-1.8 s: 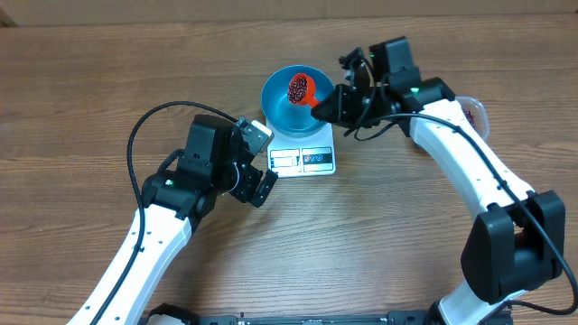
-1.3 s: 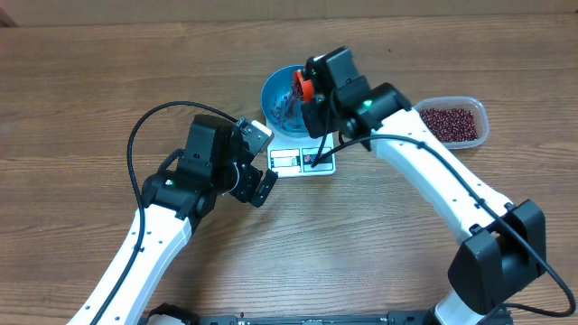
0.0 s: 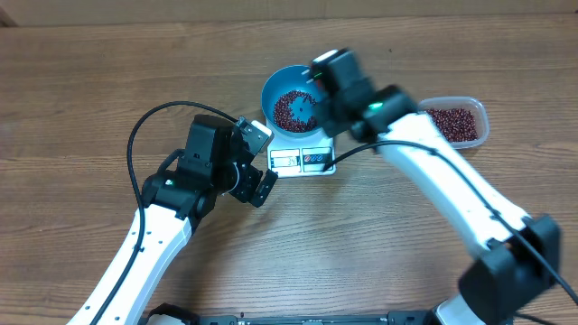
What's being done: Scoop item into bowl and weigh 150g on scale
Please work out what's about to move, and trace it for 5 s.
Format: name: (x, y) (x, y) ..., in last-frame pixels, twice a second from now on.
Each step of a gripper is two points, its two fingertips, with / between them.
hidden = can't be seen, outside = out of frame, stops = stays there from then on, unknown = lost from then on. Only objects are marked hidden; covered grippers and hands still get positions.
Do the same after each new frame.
red measuring scoop: (320, 83) (456, 70) (470, 99) hidden hidden (438, 116) (442, 121) (442, 122) (441, 118) (448, 113) (455, 109)
robot's right gripper: (338, 105)/(338, 105) (459, 104)/(459, 104) (471, 130)/(471, 130) (467, 144)/(467, 144) (453, 141)/(453, 141) (435, 140)/(435, 140) (448, 140)/(448, 140) (439, 149)/(439, 149) (435, 142)/(435, 142) (464, 145)/(464, 145) (458, 137)/(458, 137)

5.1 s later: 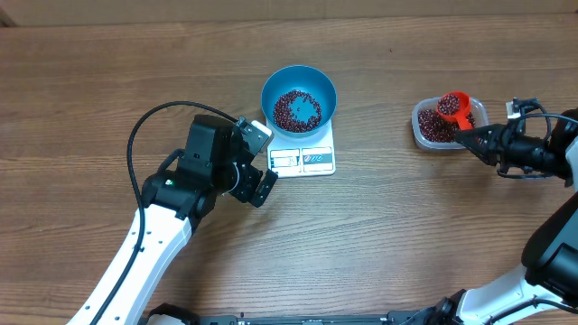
red measuring scoop: (456, 108) (406, 104) (340, 92) (308, 88) (304, 96) (298, 90) (296, 80) hidden hidden (466, 88) (471, 109)
robot's right gripper: (456, 136)/(456, 136) (413, 135)/(413, 135) (355, 123)/(355, 123) (321, 118)/(321, 118) (315, 125)/(315, 125) (312, 123)/(312, 123) (317, 120)/(317, 120) (338, 104)/(338, 104) (410, 102)/(410, 102) (467, 119)/(467, 119) (471, 141)/(471, 141)

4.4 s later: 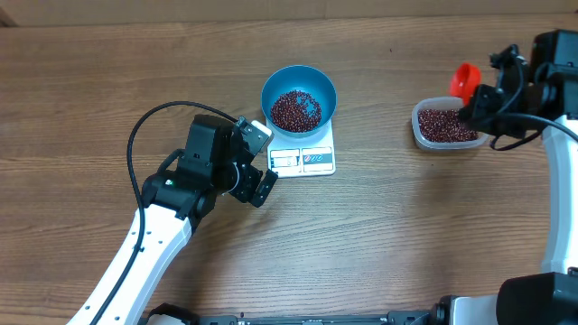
red measuring scoop: (465, 83) (471, 107) (473, 117) (473, 117) (469, 118) (458, 118) (442, 117) (439, 119) (442, 118) (451, 118) (438, 111)
robot's right gripper: (463, 116)/(463, 116) (468, 137)/(468, 137) (477, 144)/(477, 144) (478, 143)/(478, 143) (470, 147)/(470, 147) (454, 148)/(454, 148) (434, 147)/(434, 147) (430, 146)/(430, 146) (446, 142)/(446, 142) (454, 144)/(454, 144) (449, 139)/(449, 139)

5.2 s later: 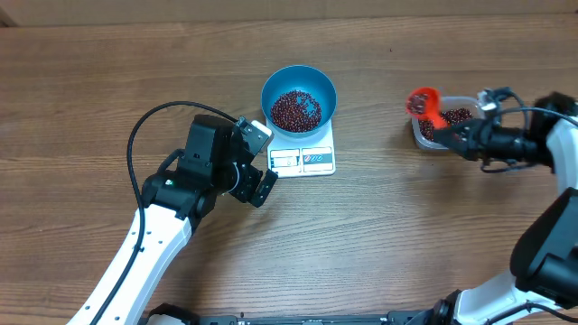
red measuring scoop: (425, 106) (352, 82) (315, 86) (306, 82) (302, 77) hidden (422, 76) (451, 104) (444, 118) (441, 120) (439, 120)
robot's right gripper: (431, 135)/(431, 135) (365, 114)/(365, 114) (329, 113)/(329, 113) (325, 112)/(325, 112) (328, 110)/(328, 110) (333, 110)/(333, 110) (438, 116)/(438, 116) (456, 139)/(456, 139) (447, 144)/(447, 144) (447, 141)/(447, 141) (434, 149)/(434, 149)

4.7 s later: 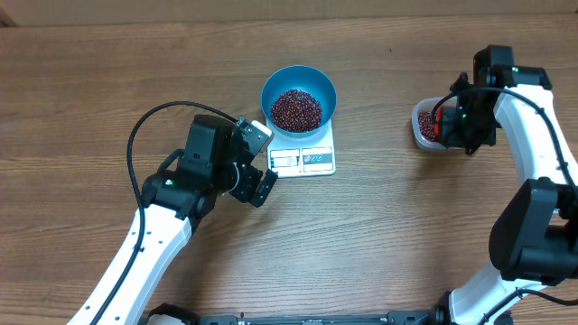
red measuring scoop: (441, 120) (438, 120) (439, 119) (453, 118) (434, 109) (395, 97) (333, 86) (312, 88) hidden hidden hidden
robot's right gripper: (446, 144)/(446, 144) (426, 146)/(426, 146) (444, 142)/(444, 142) (457, 142)/(457, 142) (454, 136)/(454, 136) (406, 123)/(406, 123) (342, 117)/(342, 117) (321, 113)/(321, 113) (327, 109)/(327, 109) (326, 110)/(326, 110) (419, 105)/(419, 105)

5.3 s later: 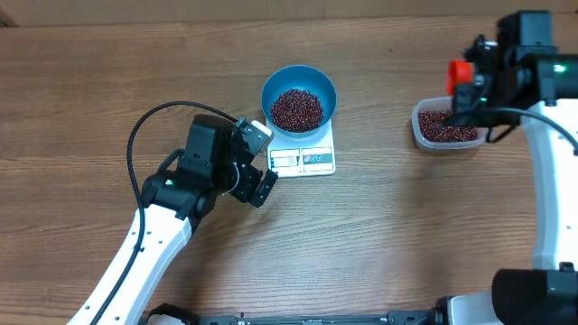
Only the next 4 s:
red measuring scoop: (460, 78) hidden hidden hidden hidden (461, 127) (464, 132) (464, 134) (447, 132)
robot's right gripper: (463, 116)/(463, 116) (469, 137)/(469, 137) (463, 140)/(463, 140) (460, 133)/(460, 133) (458, 125)/(463, 126) (464, 128)/(464, 128) (469, 129)/(469, 129) (462, 136)/(462, 136) (443, 135)/(443, 135)

